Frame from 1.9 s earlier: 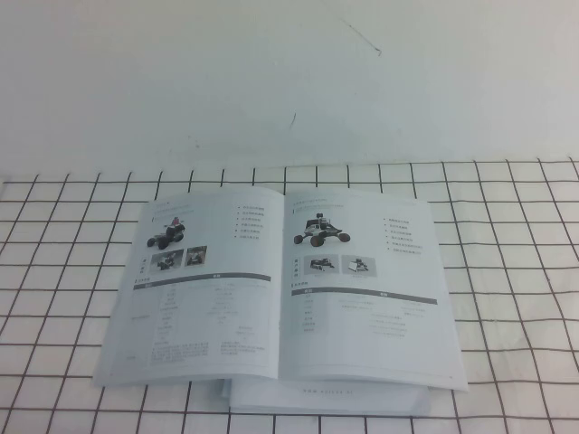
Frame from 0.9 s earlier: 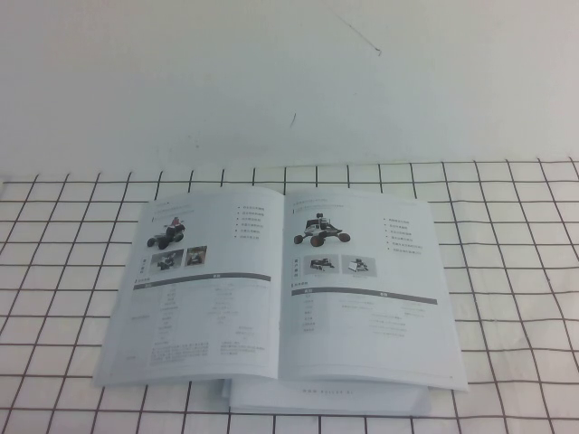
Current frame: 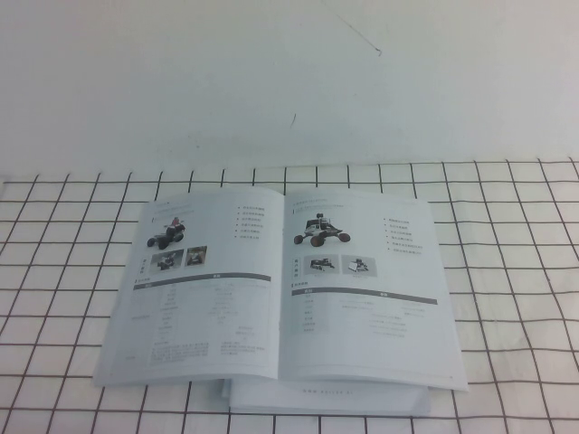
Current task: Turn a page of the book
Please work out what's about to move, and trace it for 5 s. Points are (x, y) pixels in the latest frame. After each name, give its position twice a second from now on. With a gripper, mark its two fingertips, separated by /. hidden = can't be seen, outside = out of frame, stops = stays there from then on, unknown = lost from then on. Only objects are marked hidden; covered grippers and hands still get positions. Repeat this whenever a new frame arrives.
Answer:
robot's left gripper: outside outside outside outside outside (11, 309)/(11, 309) (140, 299)/(140, 299) (183, 281)/(183, 281) (182, 300)/(182, 300) (179, 313)/(179, 313) (179, 313)/(179, 313)
robot's right gripper: outside outside outside outside outside outside outside (467, 283)/(467, 283) (436, 294)/(457, 287) (420, 298)/(445, 297) (397, 289)/(419, 290)

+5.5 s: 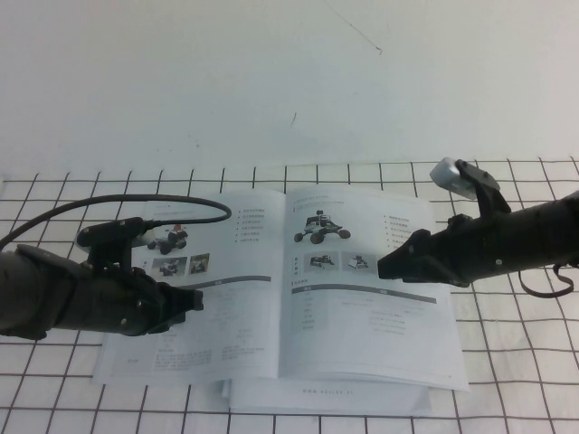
open book: (282, 288) (282, 288) (285, 291) (286, 292) (281, 288) (281, 286) (282, 285) (283, 283) (283, 277) (283, 271) (283, 267)
robot's right gripper: (379, 269)/(399, 273) (408, 299)/(432, 299) (414, 308)/(439, 307) (426, 305)/(451, 303) (416, 311)/(440, 310) (384, 288)/(405, 291) (435, 290)/(461, 287) (413, 301)/(438, 302) (376, 272)/(396, 277) (352, 245)/(367, 254) (346, 232)/(359, 243)

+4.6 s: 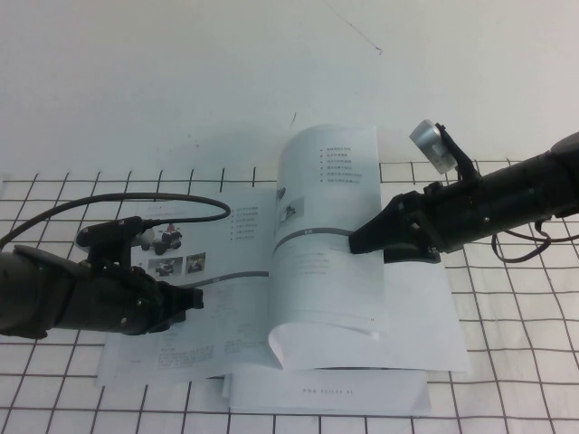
robot's right gripper: (352, 245)/(367, 254) (347, 232)/(360, 242) (418, 245)/(434, 255) (443, 270)/(463, 274) (421, 296)/(442, 298) (390, 274)/(408, 279) (409, 291)/(429, 291) (427, 297)/(448, 297) (412, 280)/(432, 282) (428, 293)/(449, 292) (417, 292)/(438, 291)

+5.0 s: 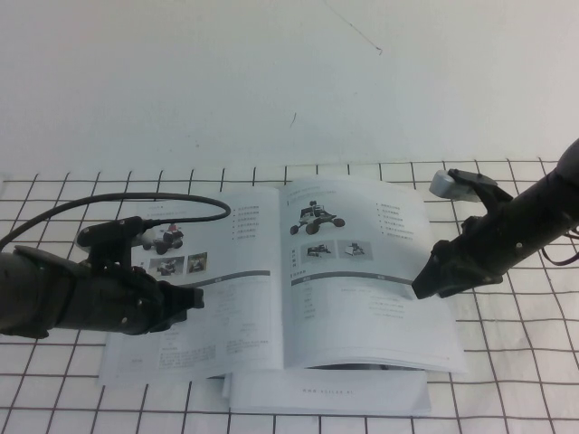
open book: (284, 280) (284, 280) (277, 269) (279, 269) (285, 272) stops
robot's right gripper: (417, 292)/(438, 291) (417, 293)/(437, 292) (371, 270)/(388, 273) (357, 261)/(371, 268) (364, 236)/(375, 242) (441, 271)/(463, 269) (415, 285)/(438, 284) (419, 286)/(441, 283) stops

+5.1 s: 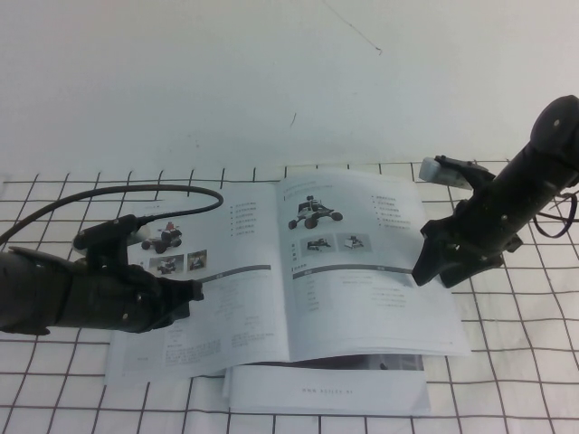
open book: (286, 273) (281, 264) (277, 255) (278, 249) (280, 243) (280, 242) (280, 241) (279, 243) (279, 247) stops
robot's left gripper: (189, 313)/(189, 313) (190, 312)/(190, 312) (190, 312)/(190, 312) (190, 312)/(190, 312) (221, 287)/(221, 287) (276, 355)/(276, 355) (289, 325)/(289, 325) (339, 327)/(339, 327) (334, 343)/(334, 343) (269, 333)/(270, 333) (280, 380)/(280, 380)
robot's right gripper: (415, 282)/(440, 283) (370, 250)/(389, 258) (350, 227)/(363, 239) (341, 211)/(352, 225) (333, 184)/(344, 197) (317, 190)/(327, 202) (291, 198)/(302, 209) (268, 201)/(279, 213) (254, 190)/(265, 202) (259, 174)/(270, 183) (273, 198)/(286, 201)

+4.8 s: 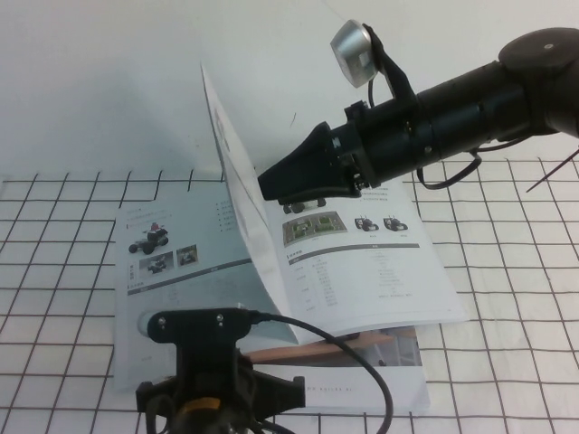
open book: (278, 248) (280, 256) (283, 264) (285, 272) (288, 275) (292, 277) stops
robot's left gripper: (240, 355)/(241, 355) (314, 343)/(314, 343) (235, 293)/(235, 293) (222, 301)/(222, 301) (220, 305)/(220, 305) (229, 271)/(229, 271) (234, 273)/(234, 273) (111, 373)/(112, 373) (91, 389)/(91, 389) (91, 389)/(91, 389) (9, 401)/(9, 401)
robot's right gripper: (267, 186)/(279, 191) (298, 226)/(309, 223) (379, 253)/(379, 253) (390, 296)/(390, 296) (398, 297)/(398, 297) (414, 238)/(414, 238) (564, 117)/(564, 117) outside outside stops

